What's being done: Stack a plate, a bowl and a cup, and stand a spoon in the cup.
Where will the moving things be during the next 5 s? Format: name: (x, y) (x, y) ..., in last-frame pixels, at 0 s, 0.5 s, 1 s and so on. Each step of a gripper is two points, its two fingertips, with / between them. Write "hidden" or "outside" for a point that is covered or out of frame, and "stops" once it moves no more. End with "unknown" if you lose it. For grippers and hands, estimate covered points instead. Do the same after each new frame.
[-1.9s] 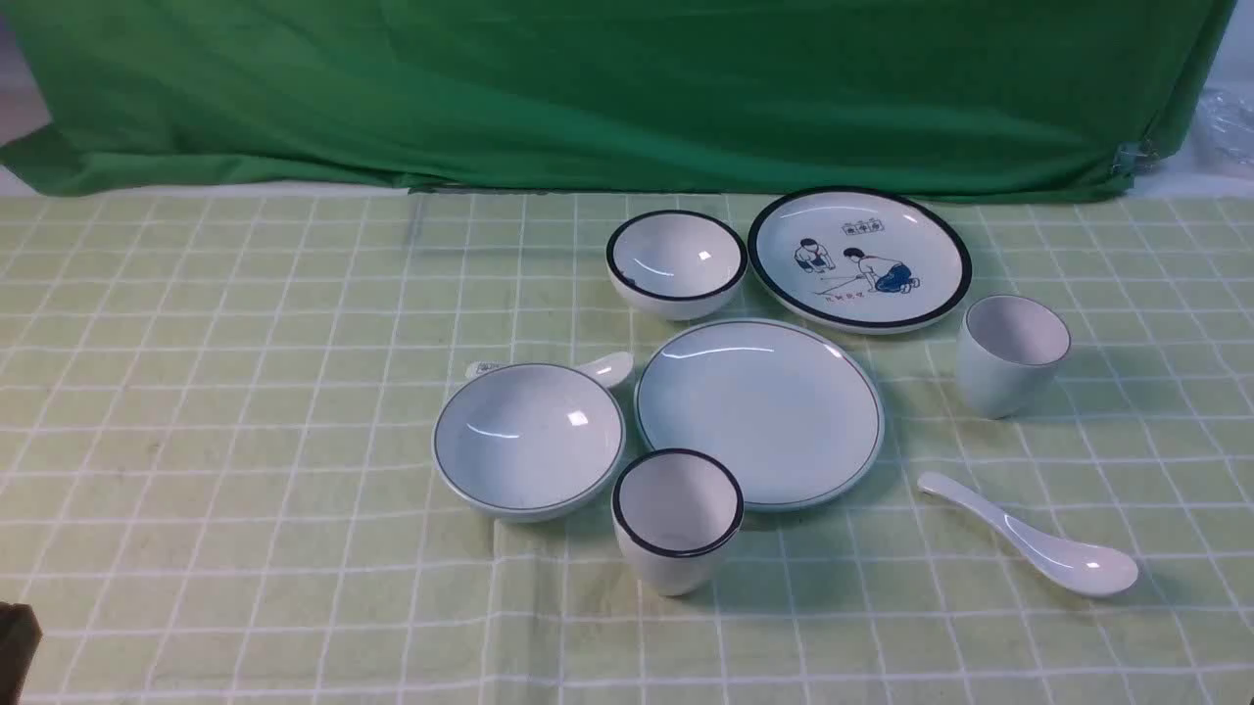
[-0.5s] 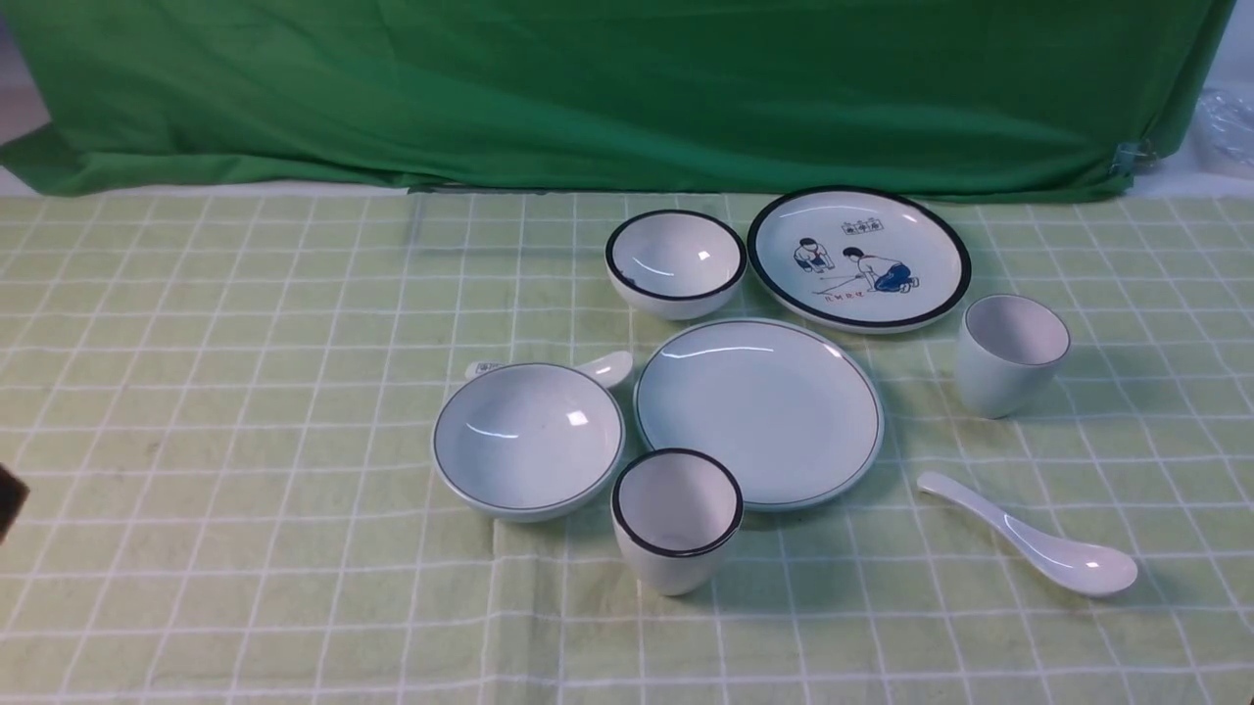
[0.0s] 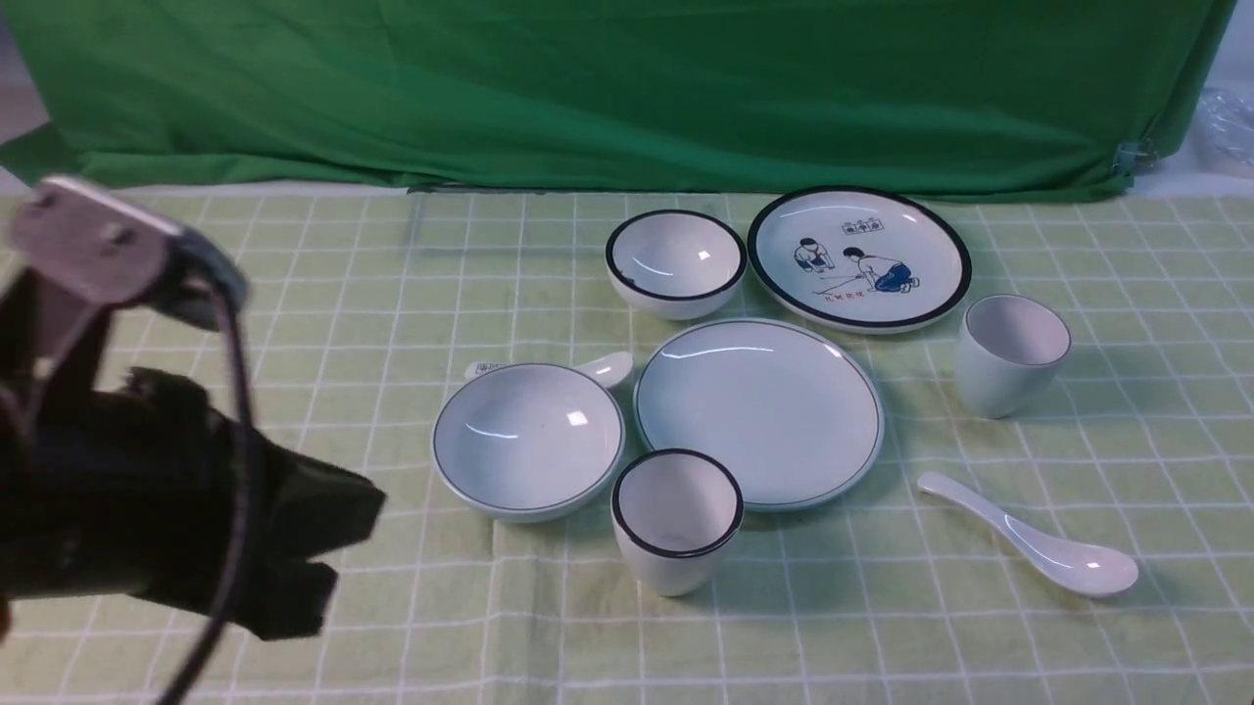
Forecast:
pale blue bowl: (529, 441) (529, 441) (525, 437) (539, 414) (687, 378) (772, 378) (778, 394) stops
pale blue cup: (1013, 354) (1013, 354) (1013, 354) (1013, 354) (1013, 354) (1013, 354) (1013, 354) (1013, 354) (1013, 354) (1013, 354) (984, 358)
robot's left gripper: (373, 516)/(373, 516) (520, 506)/(523, 510) (524, 473)/(546, 529) (534, 495)/(536, 501) (735, 372)/(737, 377) (787, 446)/(788, 450) (790, 463)/(797, 498) (799, 458)/(817, 520) (799, 453)/(816, 508) (710, 267)/(710, 268) (389, 449)/(389, 449)
robot's right gripper: outside outside outside outside outside outside outside outside outside (1097, 337)/(1143, 321) (943, 347)/(996, 328)

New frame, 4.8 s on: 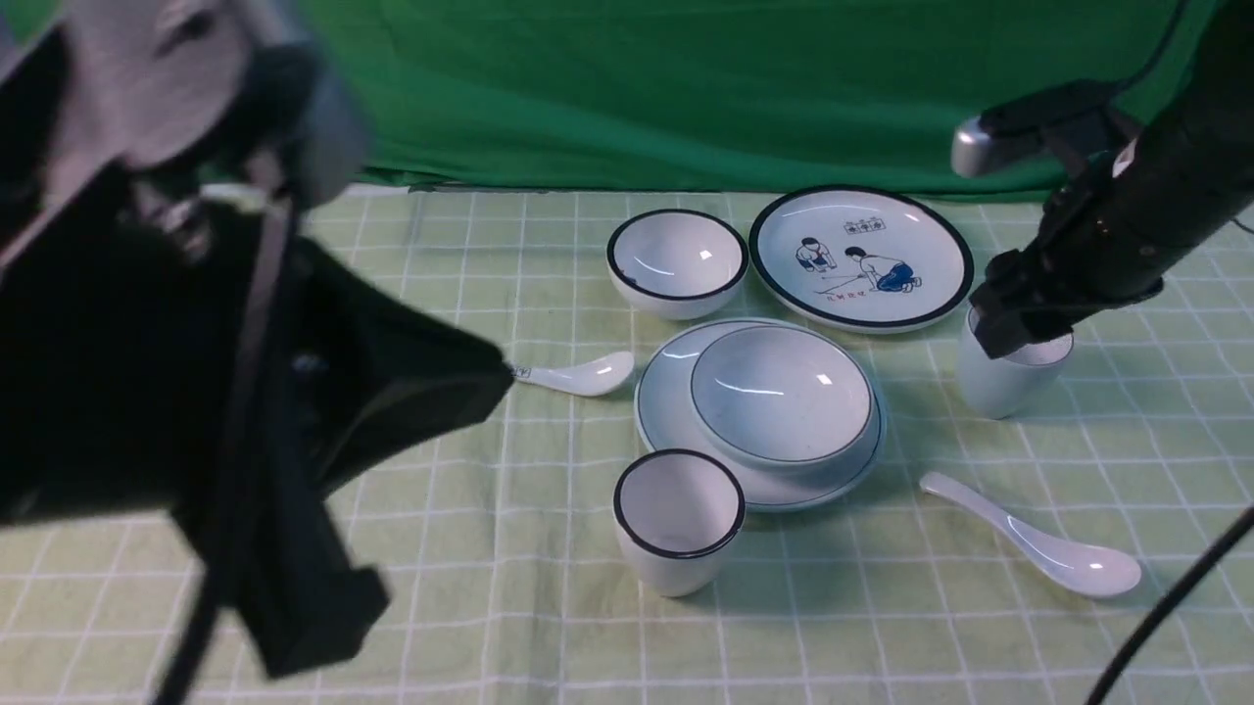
pale blue cup: (1013, 354) (940, 364) (867, 373) (806, 380) (791, 378) stops
plain white ceramic spoon: (1035, 537) (1035, 537) (1035, 537) (1035, 537) (1035, 537) (1035, 537) (1020, 513) (946, 396) (872, 285) (819, 291) (809, 319)
robot's left gripper: (493, 384)/(493, 384) (375, 465)/(376, 465) (376, 465)/(376, 465) (376, 464)/(376, 464) (374, 484)/(375, 484) (375, 488)/(375, 488) stops
robot's right gripper: (982, 338)/(1038, 317) (949, 376)/(968, 369) (808, 322)/(818, 317) (749, 397)/(758, 392) (721, 372)/(783, 341) (980, 512)/(1023, 477) (924, 518)/(964, 481) (956, 515)/(972, 503) (844, 190)/(872, 185) (783, 201)/(809, 197) (792, 245)/(816, 242)

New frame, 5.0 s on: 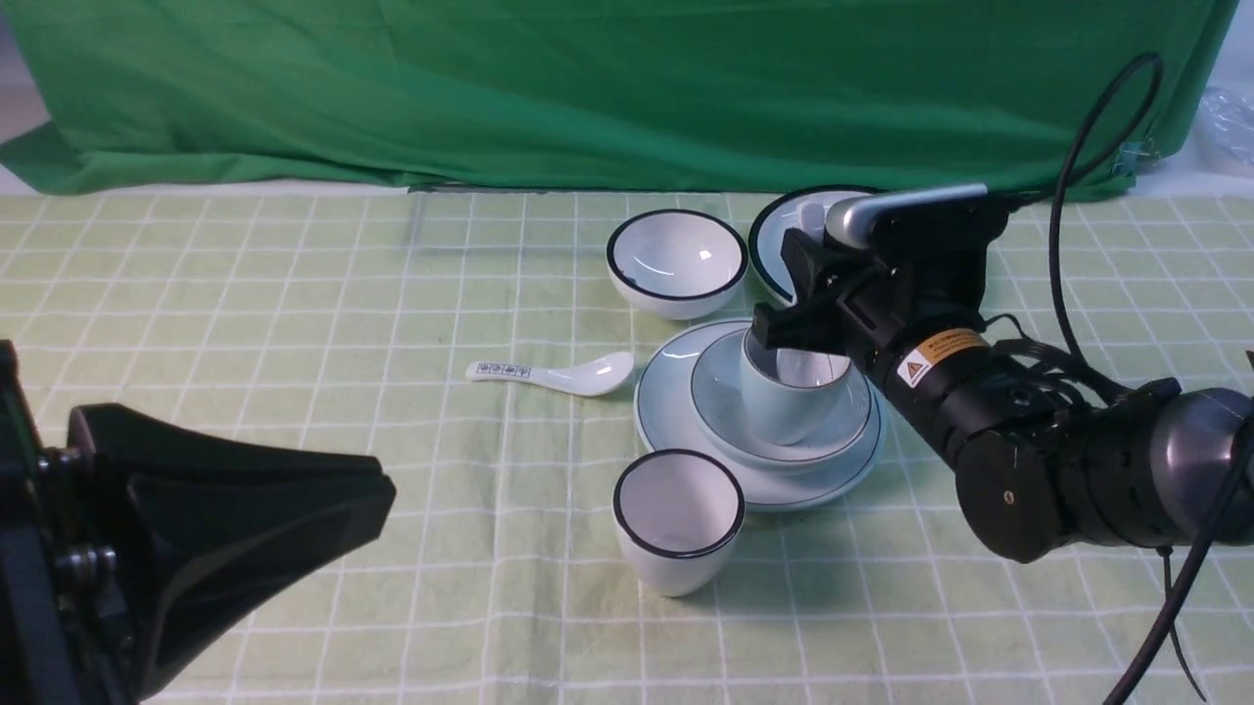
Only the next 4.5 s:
plain white ceramic spoon: (809, 319) (799, 323) (790, 327) stops
robot's left gripper: (378, 497)/(378, 497) (372, 481)/(372, 481) (248, 569)/(248, 569) outside outside outside outside (51, 586)/(51, 586) (66, 630)/(66, 630) (65, 630)/(66, 630)
robot's right gripper: (792, 245)/(816, 242) (782, 247)/(842, 240) (975, 435)/(1005, 422) (1137, 583)/(1143, 579) outside outside outside outside stops

